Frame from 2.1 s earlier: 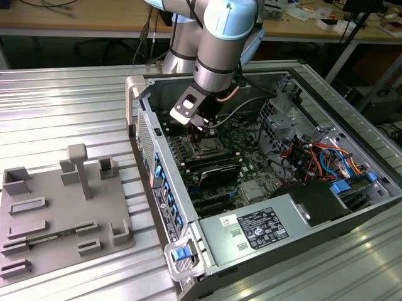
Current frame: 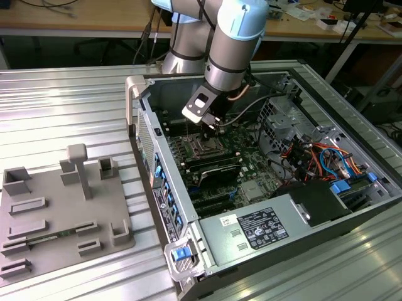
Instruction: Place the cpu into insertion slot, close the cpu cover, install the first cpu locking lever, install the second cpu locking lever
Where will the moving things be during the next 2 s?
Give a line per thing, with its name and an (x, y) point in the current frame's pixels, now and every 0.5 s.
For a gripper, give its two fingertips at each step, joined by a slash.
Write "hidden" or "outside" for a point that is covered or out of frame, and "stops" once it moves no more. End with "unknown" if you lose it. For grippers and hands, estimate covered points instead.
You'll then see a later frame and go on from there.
gripper: (206, 137)/(206, 137) (208, 132)/(208, 132) (209, 128)/(209, 128) stops

